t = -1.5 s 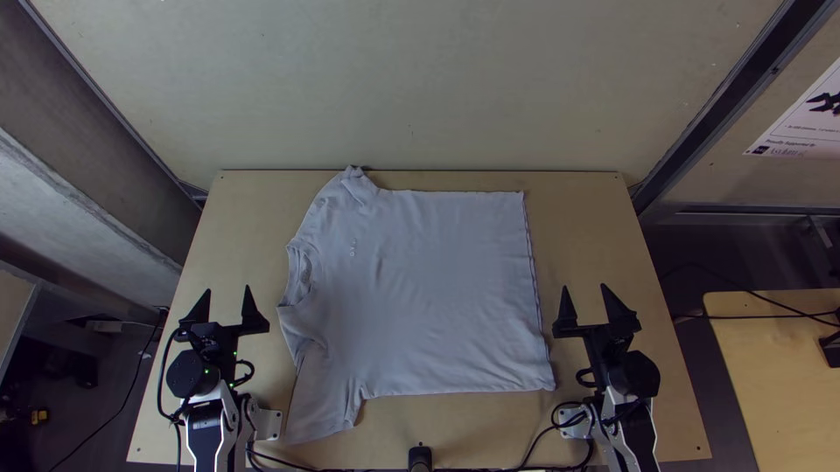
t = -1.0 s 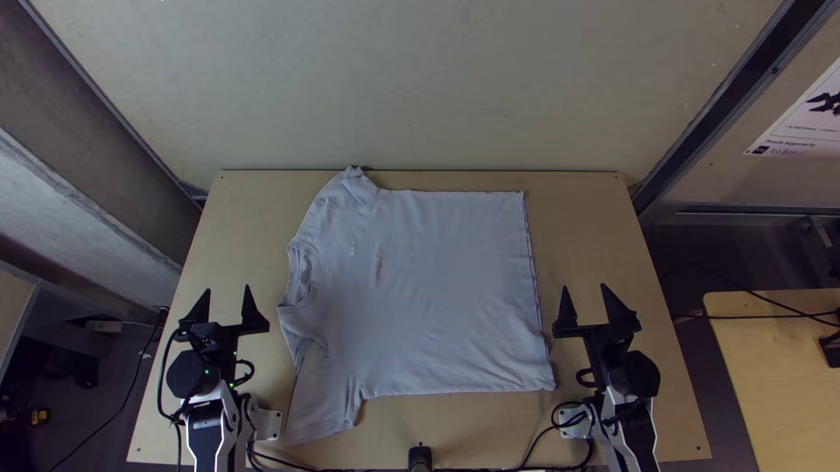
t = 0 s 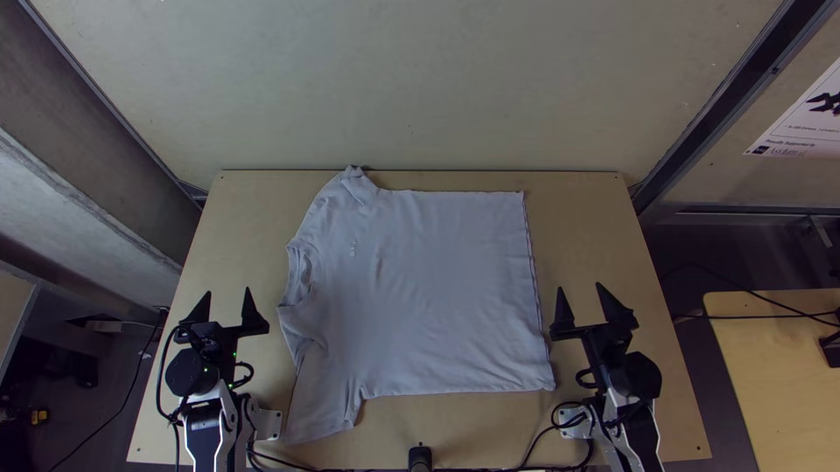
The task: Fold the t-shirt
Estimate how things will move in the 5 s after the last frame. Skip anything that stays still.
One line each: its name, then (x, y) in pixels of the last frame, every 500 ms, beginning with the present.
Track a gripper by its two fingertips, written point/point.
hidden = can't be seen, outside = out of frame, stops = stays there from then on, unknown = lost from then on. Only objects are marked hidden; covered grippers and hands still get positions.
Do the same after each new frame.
robot's left gripper: (211, 293)/(253, 289) (190, 254)/(237, 251) (174, 176)/(224, 175) (215, 151)/(259, 150) (249, 147)/(286, 146) (282, 161)/(314, 162) (301, 172)/(331, 175) (308, 182)/(337, 187) stops
robot's right gripper: (557, 287)/(597, 282) (585, 254)/(633, 248) (583, 184)/(633, 180) (563, 146)/(606, 152) (544, 151)/(580, 162) (526, 172)/(558, 184) (517, 184)/(548, 196) (515, 185)/(545, 197) (511, 183)/(540, 195) (507, 182)/(534, 194) (507, 188)/(534, 200)

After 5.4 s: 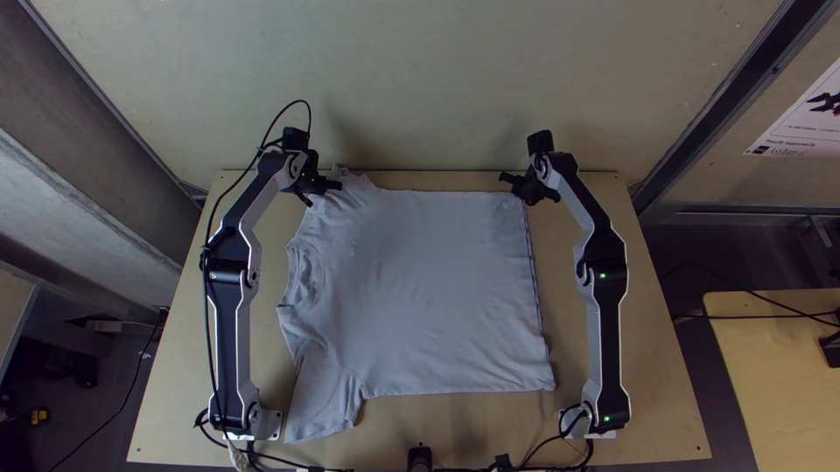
light grey t-shirt: (409, 296) (409, 294) (409, 288) (409, 282) (409, 277) (409, 285) (409, 294) stops
robot's left gripper: (303, 185)/(333, 189) (311, 175)/(316, 175) (314, 153)/(314, 153) (299, 149)/(304, 149) (292, 174)/(292, 174) (290, 203)/(290, 203) (295, 239)/(295, 239) (282, 262)/(314, 262) (270, 266)/(302, 264) (254, 293)/(290, 298) (262, 345)/(295, 357)
robot's right gripper: (504, 190)/(532, 200) (504, 183)/(532, 192) (508, 162)/(536, 171) (510, 154)/(539, 163) (510, 169)/(541, 177) (518, 191)/(550, 198) (518, 218)/(551, 225) (518, 235)/(550, 241) (536, 218)/(570, 226) (553, 239)/(592, 246) (546, 267)/(585, 270)

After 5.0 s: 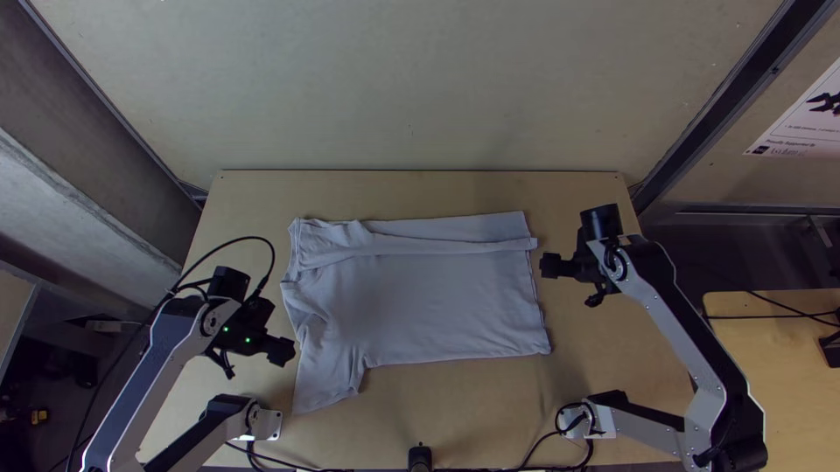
light grey t-shirt: (409, 295) (409, 295) (409, 295) (409, 295) (409, 294) (410, 293) (411, 290) (410, 277) (409, 263) (408, 255) (407, 252)
robot's left gripper: (262, 345)/(295, 357) (269, 356)/(301, 369) (281, 361)/(312, 374) (289, 364)/(319, 375) (289, 362)/(320, 373) (289, 355)/(320, 364) (293, 350)/(293, 350) (283, 326)/(283, 326) (283, 284)/(283, 284) (289, 254)/(289, 254) (295, 233)/(295, 233)
robot's right gripper: (546, 267)/(585, 270) (541, 290)/(580, 292) (540, 300)/(577, 300) (539, 319)/(576, 316) (531, 344)/(566, 337) (525, 352)/(559, 345) (532, 344)/(568, 340) (531, 323)/(567, 320) (523, 283)/(558, 281) (513, 242)/(547, 241) (505, 224)/(537, 223)

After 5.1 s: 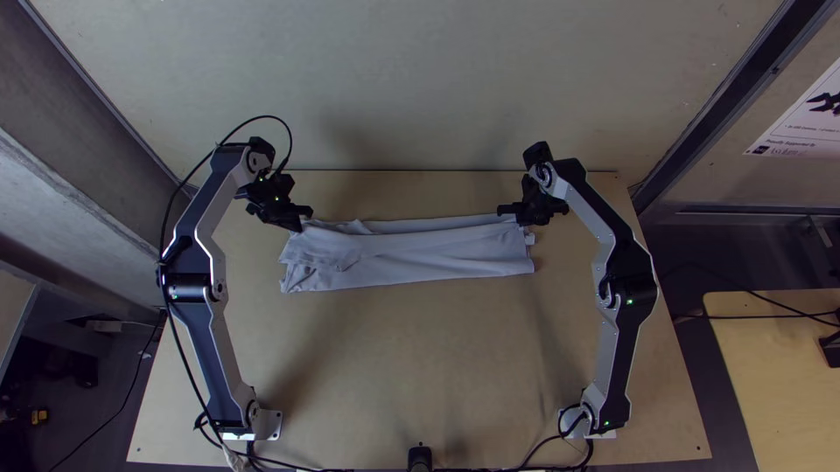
light grey t-shirt: (407, 252) (407, 252) (407, 252) (407, 252) (407, 252) (407, 252) (411, 250) (368, 250) (326, 250) (316, 248) (315, 245)
robot's left gripper: (297, 231)/(297, 231) (287, 231)/(316, 232) (262, 218)/(290, 213) (258, 249)/(277, 236) (277, 270)/(290, 255) (302, 267)/(316, 252) (316, 265)/(340, 256) (295, 266)/(324, 259) (221, 248)/(254, 244) (179, 223)/(219, 231) (220, 202)/(260, 219)
robot's right gripper: (505, 224)/(537, 223) (511, 231)/(543, 229) (530, 211)/(567, 213) (548, 195)/(589, 200) (556, 200)/(599, 205) (559, 214)/(601, 218) (559, 227)/(601, 232) (559, 231)/(600, 237) (577, 217)/(618, 227) (586, 217)/(628, 226) (598, 224)/(640, 235)

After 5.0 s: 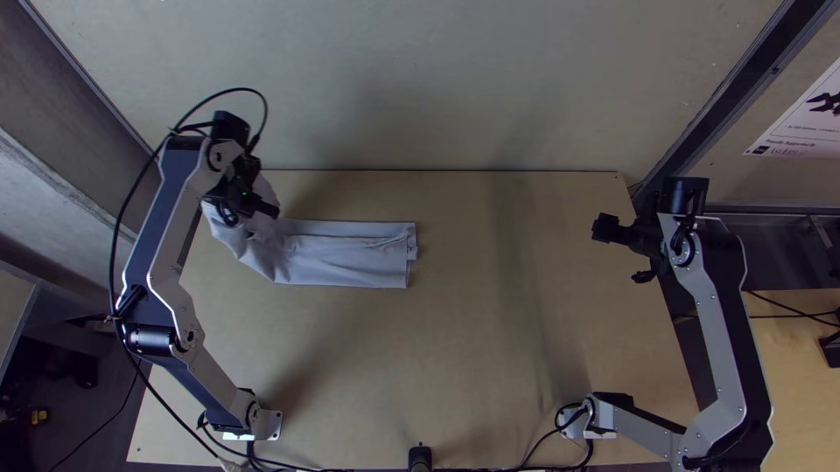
light grey t-shirt: (315, 245) (341, 251) (349, 252) stops
robot's left gripper: (220, 202)/(260, 219) (288, 215)/(323, 235) (330, 226)/(362, 245) (396, 241)/(429, 251) (410, 233)/(442, 235) (332, 187)/(371, 192) (211, 163)/(260, 167) (174, 223)/(226, 225) (188, 273)/(238, 273) (212, 279)/(256, 278) (222, 286)/(264, 286)
robot's right gripper: (598, 224)/(640, 235) (602, 230)/(645, 241) (601, 235)/(643, 246) (592, 257)/(634, 266) (590, 254)/(631, 263) (614, 201)/(662, 209) (675, 166)/(740, 172) (700, 247)/(771, 251) (648, 282)/(707, 284) (584, 279)/(627, 280) (579, 283)/(616, 289)

